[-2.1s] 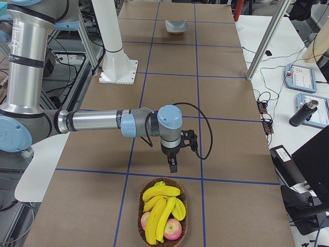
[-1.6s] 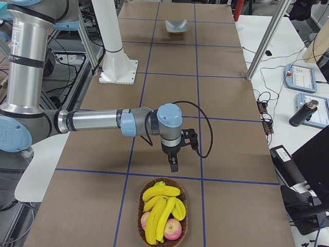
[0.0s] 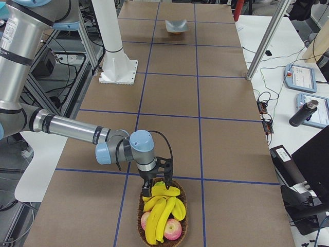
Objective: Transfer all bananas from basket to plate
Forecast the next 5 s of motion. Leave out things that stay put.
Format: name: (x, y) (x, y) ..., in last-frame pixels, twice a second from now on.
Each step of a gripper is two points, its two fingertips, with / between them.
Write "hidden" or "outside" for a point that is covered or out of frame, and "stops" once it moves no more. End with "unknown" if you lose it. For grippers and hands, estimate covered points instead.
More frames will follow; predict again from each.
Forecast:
yellow banana: (161, 191) (162, 191) (163, 190) (164, 189) (165, 186) (164, 181) (165, 175) (179, 155) (195, 130) (208, 106) (209, 91)
robot's right gripper: (154, 178)/(150, 195) (152, 182)/(149, 199) (149, 188)/(147, 204) (150, 192)/(150, 200) (153, 188)/(153, 195) (151, 184)/(151, 191) (151, 178)/(152, 185) (166, 162)/(168, 168) (187, 132)/(191, 138) (197, 114)/(201, 119) (197, 99)/(201, 104)

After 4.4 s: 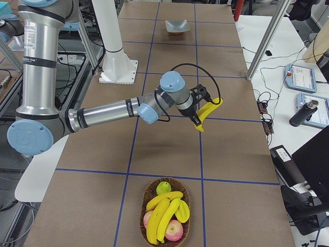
yellow banana: (207, 110) (209, 94) (205, 82) (199, 71) (191, 62) (184, 52) (180, 46) (179, 43) (178, 42) stops
robot's left gripper: outside outside outside (200, 10)/(198, 7) (195, 20)/(193, 16) (193, 27)/(192, 23) (188, 35)/(187, 32) (187, 37)/(186, 33) stops
robot's right gripper: (195, 118)/(199, 124) (198, 102)/(202, 107) (194, 91)/(197, 96) (188, 74)/(190, 78) (179, 64)/(181, 67) (174, 58)/(176, 61) (172, 53)/(174, 56) (171, 50)/(173, 53) (170, 48)/(172, 51) stops

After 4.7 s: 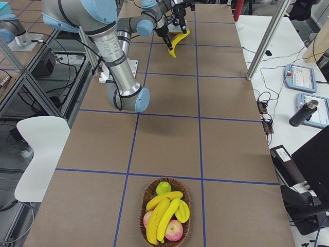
yellow banana: (177, 40) (177, 40) (177, 39) (177, 39) (177, 39) (176, 38) (175, 33) (176, 25) (176, 17) (177, 12) (177, 15)
robot's left gripper: (186, 37)/(186, 34) (186, 37)/(186, 35) (186, 37)/(186, 35) (186, 37)/(186, 35) (186, 37)/(186, 35) (185, 36)/(185, 34) (182, 29)/(182, 28) (181, 19)/(181, 19) (181, 14)/(180, 14) (184, 10)/(183, 12) (183, 13)/(182, 15)
robot's right gripper: (170, 47)/(171, 50) (169, 46)/(171, 50) (169, 45)/(171, 49) (168, 44)/(171, 49) (168, 41)/(172, 49) (178, 49)/(183, 58) (191, 67)/(198, 76) (201, 94)/(212, 104) (199, 117)/(211, 128) (198, 122)/(210, 133) (198, 122)/(210, 134)

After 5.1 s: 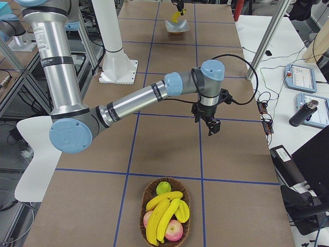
yellow banana: (177, 15) (179, 22) (180, 26) stops
robot's right gripper: (197, 123)/(210, 135) (197, 123)/(210, 135) (197, 123)/(210, 135) (195, 128)/(208, 140) (185, 154)/(198, 168) (163, 194)/(177, 207) (144, 208)/(157, 221) (153, 212)/(166, 224) (153, 213)/(166, 225) (153, 213)/(164, 224) (151, 213)/(162, 224)

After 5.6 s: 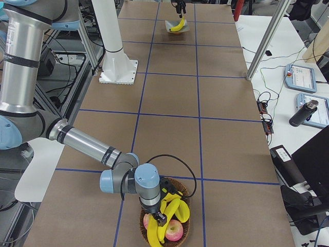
yellow banana: (154, 225) (153, 225) (152, 224) (165, 203) (178, 182) (190, 161) (193, 128) (195, 94) (197, 62) (193, 51) (188, 41)
robot's left gripper: (184, 14)/(181, 18) (184, 14)/(181, 18) (184, 14)/(181, 19) (185, 14)/(181, 19) (185, 14)/(181, 18) (185, 15)/(182, 19) (189, 16)/(187, 19) (192, 20)/(190, 20) (189, 26)/(186, 24) (186, 28)/(182, 25) (183, 34)/(179, 30)
robot's right gripper: (149, 213)/(160, 224) (152, 215)/(159, 222) (154, 212)/(160, 219) (153, 206)/(160, 213) (162, 187)/(169, 194) (191, 153)/(197, 160) (208, 115)/(212, 122) (208, 79)/(209, 86) (202, 58)/(200, 65) (196, 47)/(193, 52) (194, 38)/(190, 43)

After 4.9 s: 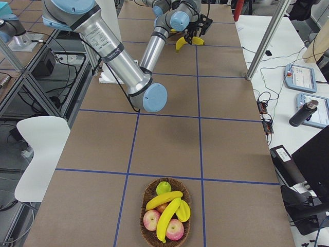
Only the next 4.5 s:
yellow banana: (189, 41) (187, 38) (185, 35) (184, 33) (183, 32) (183, 32) hidden hidden hidden (176, 20)
robot's left gripper: (183, 33)/(179, 30) (182, 36)/(177, 32) (181, 35)/(176, 31) (180, 36)/(177, 33) (180, 36)/(177, 34) (180, 36)/(177, 34) (177, 35)/(175, 33) (173, 31)/(172, 29) (175, 26)/(176, 25) (173, 23)/(176, 22)
robot's right gripper: (194, 39)/(190, 44) (192, 32)/(188, 37) (190, 32)/(186, 37) (188, 31)/(184, 36) (189, 27)/(184, 35) (192, 23)/(186, 35) (198, 43)/(194, 54) (204, 70)/(203, 82) (205, 96)/(207, 109) (203, 118)/(208, 132)

